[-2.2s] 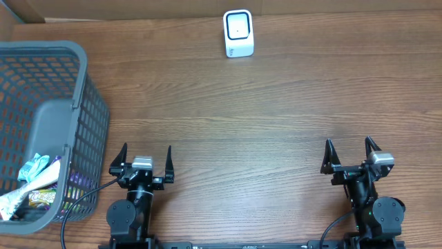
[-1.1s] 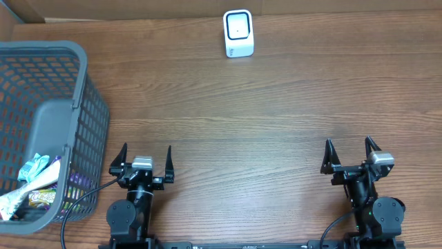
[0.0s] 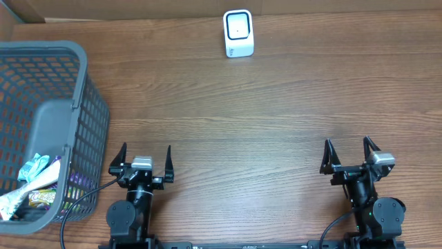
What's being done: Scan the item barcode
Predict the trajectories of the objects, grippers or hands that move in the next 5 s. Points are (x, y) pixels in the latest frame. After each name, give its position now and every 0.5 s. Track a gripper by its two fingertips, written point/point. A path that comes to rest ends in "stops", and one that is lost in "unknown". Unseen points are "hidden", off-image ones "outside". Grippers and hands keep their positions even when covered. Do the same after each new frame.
white tube with gold cap: (32, 187) (32, 187) (32, 187) (33, 186) (34, 185) (35, 184) (37, 183) (39, 181) (37, 156) (35, 130) (82, 124)
teal packet: (34, 168) (34, 168) (34, 168) (35, 167) (36, 165) (37, 164) (39, 162) (41, 160) (55, 149) (69, 138) (72, 136)
green-yellow snack packet: (48, 199) (48, 199) (48, 199) (48, 199) (48, 199) (49, 198) (53, 194) (57, 190) (52, 189) (47, 188) (43, 188)
purple packet: (63, 183) (63, 183) hidden hidden hidden (63, 183) (63, 183) (63, 183) (60, 179) (58, 174) (56, 175)
robot's left gripper: (127, 145)/(165, 148) (118, 142)/(160, 146) (101, 118)/(148, 120) (113, 71)/(157, 73) (26, 137)/(55, 102) (14, 195)/(21, 157) (32, 191)/(39, 165) (40, 182)/(40, 181) (12, 147)/(12, 147) (14, 116)/(15, 116) (17, 74)/(17, 74)
robot's right gripper: (328, 140)/(363, 138) (326, 143)/(361, 138) (340, 132)/(381, 127) (340, 97)/(382, 98) (324, 91)/(362, 94) (322, 94)/(359, 98) (322, 97)/(359, 101) stops

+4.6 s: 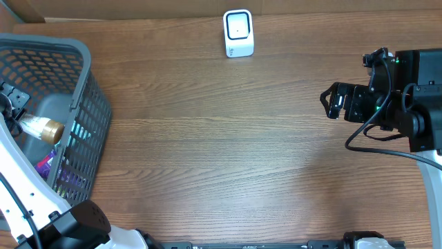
white tube with gold cap: (35, 125) (99, 123) (163, 121) (209, 120) (204, 121) stops
teal packet: (72, 136) (72, 136) (71, 137) (71, 137) (71, 137) (71, 137) (70, 137) (67, 136) (64, 136) stops
purple packet: (57, 174) (56, 175) (55, 176) (54, 177) (54, 177) (54, 177) (53, 176) (51, 175) stops
robot's left gripper: (14, 117)/(14, 117) (42, 52)/(42, 52) (197, 89)/(197, 89) (208, 116)/(216, 117) (179, 72)/(197, 73) (101, 61)/(122, 58) (86, 63)/(108, 60) (9, 70)/(54, 49) (2, 117)/(35, 93) (40, 117)/(67, 104) (54, 131)/(81, 120)

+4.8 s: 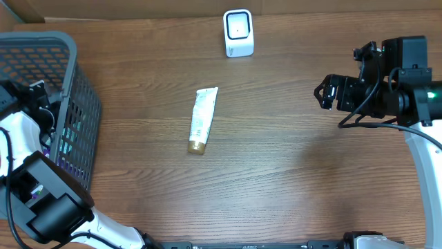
teal packet: (61, 136) (61, 133) (60, 130) (40, 106) (25, 53) (195, 68) (241, 126) stops
robot's left gripper: (51, 124)/(78, 113) (56, 133)/(78, 125) (61, 134)/(78, 128) (45, 114)/(51, 111) (15, 56)/(22, 54) (191, 67)/(195, 67) (234, 118)/(250, 118) (146, 40)/(176, 38) outside/(18, 111) (13, 183)/(24, 162) (40, 198)/(54, 175)

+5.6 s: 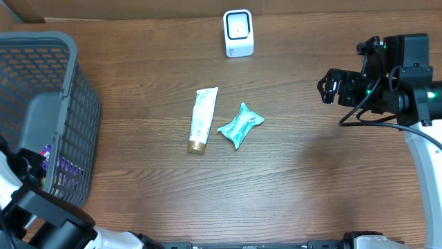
green-yellow snack packet: (38, 181) (22, 109) (160, 104) (182, 122) stops
purple packet: (51, 171) (49, 172) (45, 174) (45, 174) hidden hidden (48, 173) (50, 173) (50, 173) (47, 173) (1, 121)
robot's left gripper: (43, 183)/(44, 182) (6, 99)/(6, 99) (158, 92)/(158, 92) (180, 125)/(183, 125) (166, 89)/(183, 88) (54, 64)/(74, 55) (9, 159)/(26, 135) (41, 177)/(59, 152) (46, 181)/(62, 160) (52, 171)/(52, 171) outside

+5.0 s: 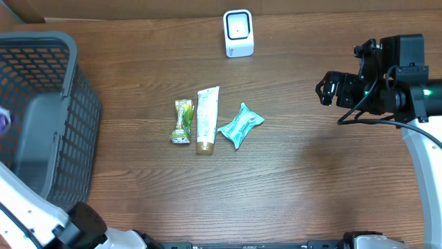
purple packet: (1, 121) (99, 124) (197, 127) (296, 129) (294, 130) (293, 130) (294, 123) (297, 109) (296, 102) (294, 101) (287, 99)
robot's left gripper: outside (140, 50)/(140, 50) (265, 85)/(265, 85) (280, 104)/(306, 112) (207, 42)/(246, 42) (171, 36)/(211, 32) stops
robot's right gripper: (317, 89)/(353, 95) (318, 85)/(353, 91) (362, 79)/(394, 98) (362, 81)/(395, 101) (342, 95)/(366, 110) (254, 116)/(269, 120) (270, 152)/(279, 154) (317, 138)/(325, 141) (322, 101)/(339, 119) (304, 107)/(317, 121) (298, 109)/(300, 111)

